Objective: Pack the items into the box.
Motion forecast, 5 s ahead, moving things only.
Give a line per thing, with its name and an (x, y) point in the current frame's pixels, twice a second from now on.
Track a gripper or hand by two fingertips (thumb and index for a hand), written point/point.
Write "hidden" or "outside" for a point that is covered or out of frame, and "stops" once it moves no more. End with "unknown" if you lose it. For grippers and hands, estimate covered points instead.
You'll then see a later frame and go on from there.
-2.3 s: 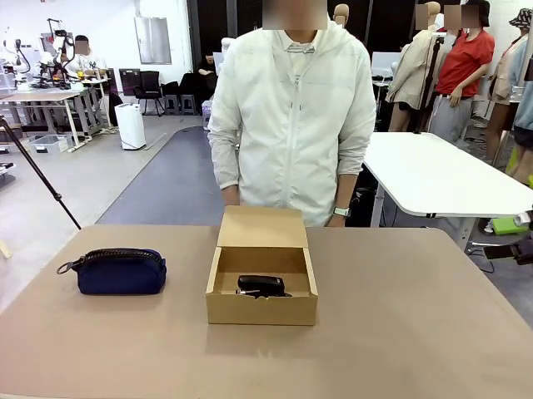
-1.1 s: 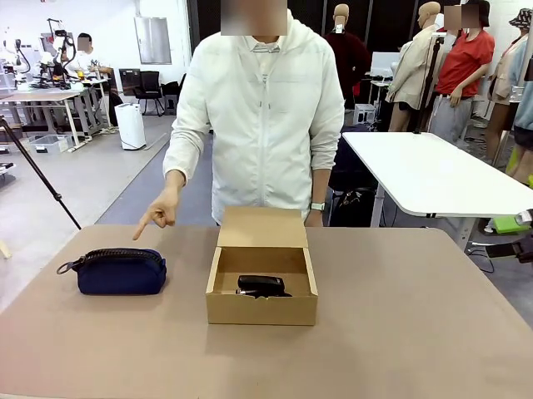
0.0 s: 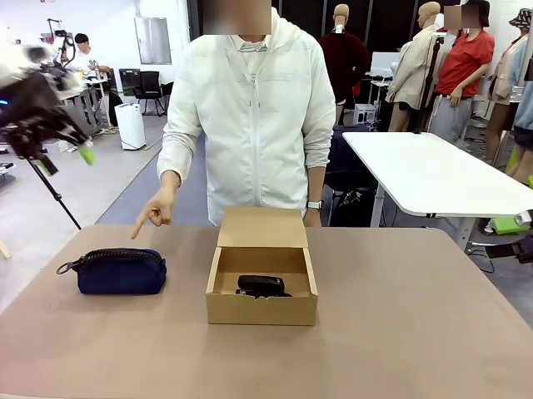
navy blue zipper pouch: (121, 272) (121, 272) (121, 272) (121, 272) (121, 272) (121, 272) (121, 272) (121, 273) (121, 274) (121, 273) (114, 263)
hand on the left: (167, 223)/(132, 238) (201, 220)/(182, 230) (228, 220)/(222, 226) (225, 226)/(220, 234) (227, 227)/(222, 235) stops
hand on the right: (303, 229)/(307, 238) (306, 230)/(309, 239) (309, 230)/(312, 239) (313, 230)/(316, 239) stops
robot's left gripper: (94, 165)/(58, 173) (101, 219)/(63, 207) (106, 223)/(67, 212) (122, 223)/(94, 209) (116, 231)/(115, 212) (107, 238)/(120, 218) (103, 257)/(117, 237) (110, 279)/(122, 260) (115, 286)/(124, 271) (118, 282)/(121, 276) (119, 274)/(119, 273)

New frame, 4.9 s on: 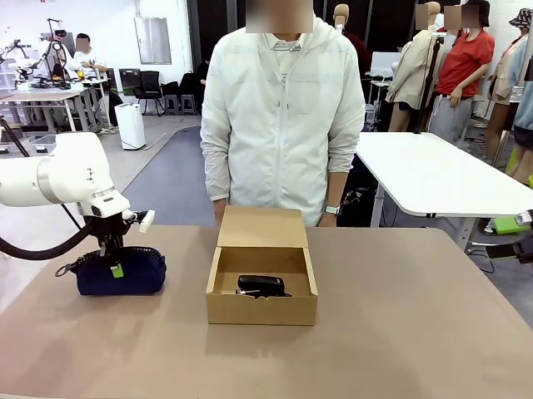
navy blue zipper pouch: (120, 272) (90, 226) (73, 200) (100, 206) (188, 218) (270, 233) (262, 247) (260, 263) (264, 276) (264, 281) (263, 282)
robot's left gripper: (119, 276)/(120, 275) (102, 246)/(103, 245) (68, 197)/(68, 196) (83, 211)/(84, 210) (214, 227)/(213, 227) (270, 237)/(269, 236) (259, 245)/(258, 244) (259, 265)/(259, 264) (264, 285)/(263, 285) (266, 286)/(264, 280) (265, 274)/(260, 261)

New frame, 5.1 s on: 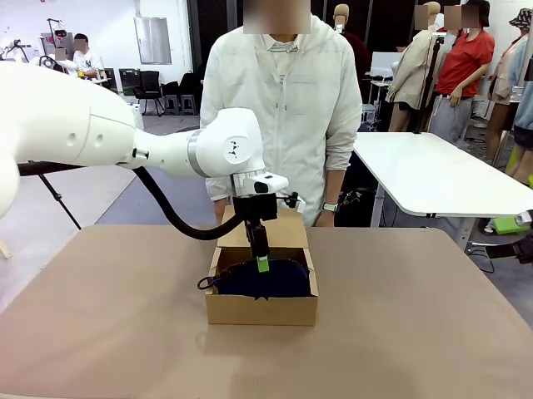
hand on the left: (228, 229)/(223, 238) (228, 229)/(223, 238) (228, 229)/(223, 238) (229, 222)/(223, 231) (230, 215)/(223, 223) (233, 211)/(225, 220) (242, 223)/(233, 234) (252, 234)/(242, 247) (253, 229)/(242, 240) (253, 224)/(243, 234) (250, 202)/(242, 210)
hand on the right: (316, 230)/(318, 239) (316, 230)/(318, 239) (315, 230)/(317, 239) (314, 226)/(317, 235) (312, 223)/(317, 230) (307, 221)/(313, 228) (284, 226)/(294, 238) (261, 232)/(276, 248) (262, 226)/(276, 242) (262, 220)/(276, 236) (271, 196)/(280, 208)
robot's left gripper: (265, 270)/(259, 256) (267, 253)/(258, 244) (208, 136)/(205, 164) (30, 125)/(61, 169) outside/(22, 205) outside/(29, 195) outside/(29, 195) outside/(29, 195) outside/(29, 195) (47, 173)/(68, 214) (148, 230)/(154, 258)
robot's right gripper: (486, 253)/(494, 226) (486, 253)/(494, 226) (486, 253)/(494, 226) (486, 254)/(494, 226) (486, 253)/(494, 226) (486, 253)/(494, 226) (486, 253)/(494, 226) (486, 253)/(494, 226) (486, 253)/(494, 226) (451, 261)/(447, 237) (358, 273)/(351, 245)

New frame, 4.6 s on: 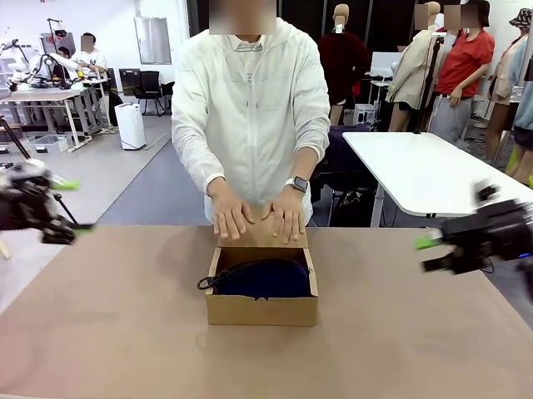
cardboard box with hinged lid: (262, 268) (262, 268) (262, 268) (262, 268) (262, 268) (262, 268) (262, 268) (262, 268) (262, 267) (263, 258) (263, 252)
hand on the left: (253, 223)/(243, 233) (248, 200)/(241, 206) (237, 205)/(231, 210) (227, 228)/(221, 235) (231, 232)/(226, 239) (229, 232)/(224, 240) (222, 233)/(215, 240) (217, 234)/(210, 241) stops
hand on the right: (262, 219)/(276, 235) (277, 195)/(284, 205) (305, 204)/(309, 211) (321, 226)/(325, 234) (326, 228)/(329, 236) (330, 229)/(332, 237) (323, 229)/(326, 237) stops
robot's left gripper: (76, 187)/(92, 225) (152, 232)/(157, 259) (149, 230)/(153, 258) (207, 217)/(200, 241) (221, 222)/(215, 245) (228, 216)/(229, 238) (234, 216)/(234, 237) (238, 224)/(238, 234) (241, 224)/(241, 233) (235, 209)/(235, 216) (234, 213)/(234, 220)
robot's right gripper: (424, 268)/(417, 245) (356, 273)/(350, 245) (357, 272)/(351, 245) (335, 257)/(324, 230) (309, 253)/(298, 230) (299, 249)/(293, 222) (298, 248)/(293, 223) (295, 242)/(292, 229) (296, 240)/(294, 227) (306, 219)/(306, 207) (304, 221)/(304, 211)

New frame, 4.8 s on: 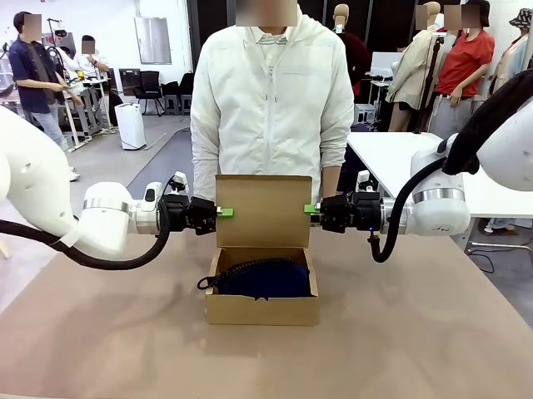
cardboard box with hinged lid: (263, 252) (263, 252) (263, 253) (263, 255) (263, 264) (262, 272) (262, 277) (262, 281) (262, 283) stops
hand on the left: (217, 234)/(211, 241) (218, 234)/(211, 241) (218, 234)/(211, 241) (218, 233)/(212, 241) (220, 232)/(213, 239) (221, 231)/(215, 238) (223, 230)/(217, 237) stops
robot's left gripper: (234, 214)/(234, 221) (233, 212)/(234, 219) (237, 206)/(238, 210) (234, 215)/(235, 214) (232, 222)/(234, 215) (232, 240)/(235, 231) (222, 247)/(226, 233) (195, 243)/(201, 219) (182, 212)/(181, 190) (242, 245)/(242, 223) (244, 272)/(249, 248)
robot's right gripper: (304, 219)/(304, 209) (307, 220)/(307, 210) (302, 221)/(301, 214) (294, 209)/(294, 208) (296, 216)/(297, 218) (302, 230)/(302, 235) (302, 233)/(300, 241) (330, 234)/(329, 247) (342, 220)/(339, 228) (294, 226)/(290, 238) (288, 258)/(288, 277)

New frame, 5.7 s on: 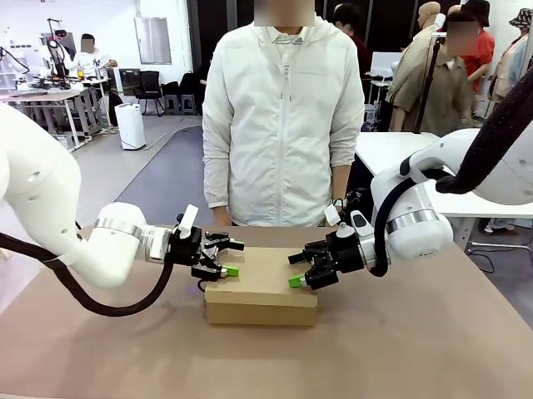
hand on the left: (231, 229)/(225, 237) (239, 226)/(232, 233) (246, 220)/(240, 226) (247, 216)/(244, 227) (228, 257)/(219, 277) (223, 272)/(213, 286) (222, 280)/(214, 292) (222, 284)/(215, 293) (221, 289)/(214, 294) (220, 292)/(213, 296) (217, 246)/(207, 258)
hand on the right: (329, 228)/(332, 236) (322, 226)/(325, 233) (304, 220)/(308, 226) (289, 214)/(290, 224) (285, 254)/(290, 276) (292, 272)/(296, 289) (295, 280)/(298, 292) (298, 283)/(299, 295) (302, 289)/(301, 302) (305, 293)/(303, 308) (331, 244)/(337, 273)
robot's left gripper: (240, 272)/(245, 247) (232, 252)/(237, 226) (210, 224)/(217, 204) (124, 192)/(135, 206) (85, 195)/(90, 224) (89, 193)/(94, 222) stops
robot's right gripper: (288, 262)/(288, 282) (293, 237)/(292, 253) (320, 207)/(320, 201) (396, 212)/(406, 188) (443, 231)/(447, 205) stops

